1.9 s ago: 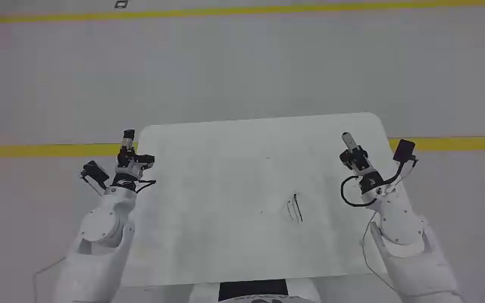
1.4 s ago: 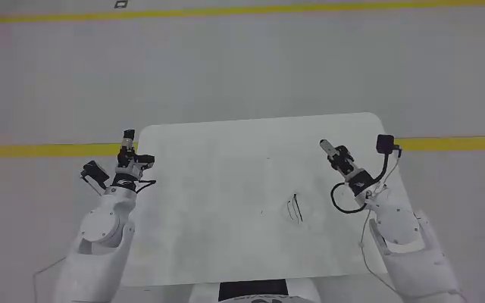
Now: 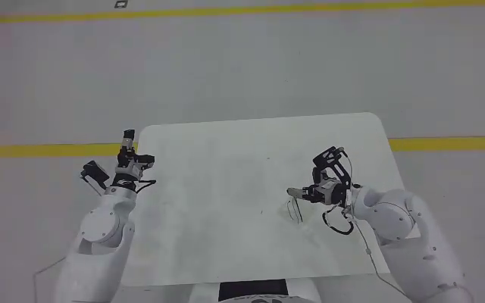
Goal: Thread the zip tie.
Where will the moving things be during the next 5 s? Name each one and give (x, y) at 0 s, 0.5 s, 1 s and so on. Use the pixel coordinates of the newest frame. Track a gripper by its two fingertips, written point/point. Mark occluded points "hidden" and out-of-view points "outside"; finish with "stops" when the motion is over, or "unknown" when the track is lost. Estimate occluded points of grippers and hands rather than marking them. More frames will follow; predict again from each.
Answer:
robot's right gripper: (286, 192)/(315, 174) (284, 199)/(314, 176) (282, 208)/(311, 180) (279, 211)/(308, 183) (278, 215)/(306, 186) (273, 225)/(301, 197) (272, 226)/(302, 199) (271, 227)/(300, 200) (269, 228)/(298, 201) (271, 226)/(301, 199) (271, 223)/(301, 196)

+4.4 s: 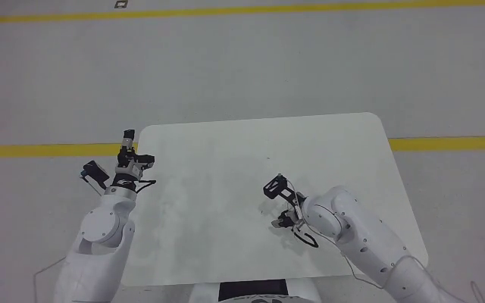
robot's right gripper: (271, 226)/(300, 199) (271, 224)/(300, 197) (276, 219)/(305, 194) (284, 215)/(301, 201) (285, 212)/(297, 203) (287, 212)/(296, 204) (288, 212)/(295, 208) (289, 212)/(296, 207) (290, 210)/(296, 206) stops

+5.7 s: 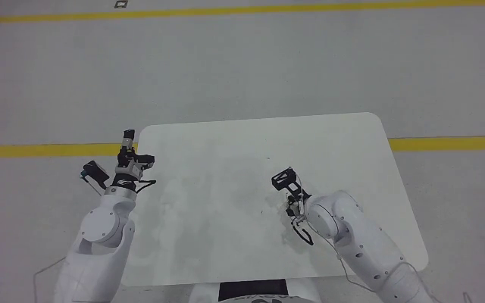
black zip tie: (289, 208) (288, 204) (288, 203) (284, 199) (277, 192) (274, 186) (274, 177) (275, 172) (279, 165) (278, 163) (277, 160)
robot's left gripper: (147, 157)/(129, 131) (147, 157)/(129, 131) (147, 157)/(129, 131) (147, 157)/(129, 131) (147, 157)/(129, 131) (149, 158)/(131, 132) (181, 165)/(168, 141) (210, 170)/(202, 149) (224, 174)/(217, 154) (235, 177)/(230, 160) (242, 183)/(244, 171)
robot's right gripper: (289, 204)/(289, 204) (288, 200)/(289, 200) (288, 200)/(288, 199) (287, 202)/(287, 202) (275, 190)/(275, 190) (273, 183)/(273, 183) (273, 175)/(273, 175) (276, 167)/(276, 167) (278, 161)/(279, 161) (280, 156)/(280, 156) (279, 156)/(279, 156)

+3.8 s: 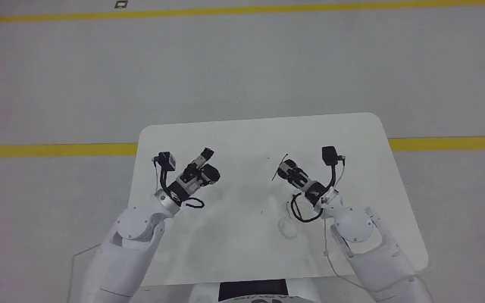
black zip tie: (279, 167) (278, 164) (278, 161) (279, 159) (274, 161) (273, 162) (270, 164) (267, 166) stops
robot's left gripper: (215, 171)/(209, 151) (236, 178)/(228, 159) (239, 180)/(236, 165) (243, 183)/(247, 173) (249, 186)/(255, 177) (250, 186)/(257, 177) (251, 186)/(256, 177) (252, 185)/(257, 178) (252, 185)/(258, 179) (257, 183)/(261, 179) (258, 182)/(261, 179)
robot's right gripper: (279, 163)/(280, 164) (279, 157)/(279, 157) (280, 156)/(280, 156) (280, 156)/(280, 156) (275, 157)/(276, 158) (274, 159)/(275, 159) (269, 164)/(269, 164) (264, 166)/(264, 166) stops

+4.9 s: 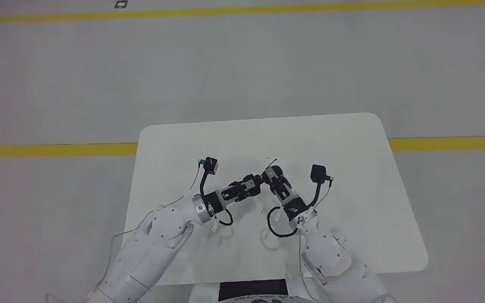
black zip tie: (265, 170) (264, 170) (263, 170) (262, 170) (263, 186) (261, 186) (253, 197) (247, 206) (247, 212) stops
robot's left gripper: (258, 182)/(261, 179) (259, 180)/(260, 179) (258, 179)/(258, 179) (257, 179)/(257, 179) (257, 193)/(257, 193) (252, 196)/(252, 196) (238, 208)/(238, 208) (237, 215)/(237, 215) (238, 218)/(238, 218) stops
robot's right gripper: (266, 167)/(267, 167) (266, 168)/(266, 168) (266, 167)/(266, 168) (265, 164)/(272, 171) (271, 161)/(275, 176) (279, 159)/(276, 178) (274, 176)/(270, 196) (274, 188)/(267, 212) (271, 190)/(265, 213) stops

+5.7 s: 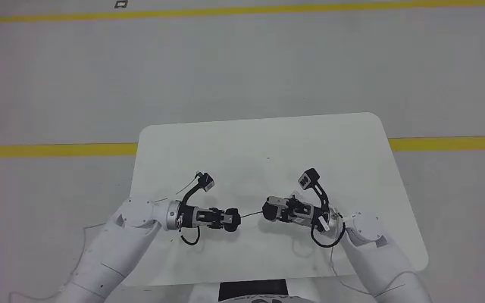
robot's right gripper: (269, 198)/(263, 209) (267, 205)/(263, 213) (265, 206)/(262, 213) stops

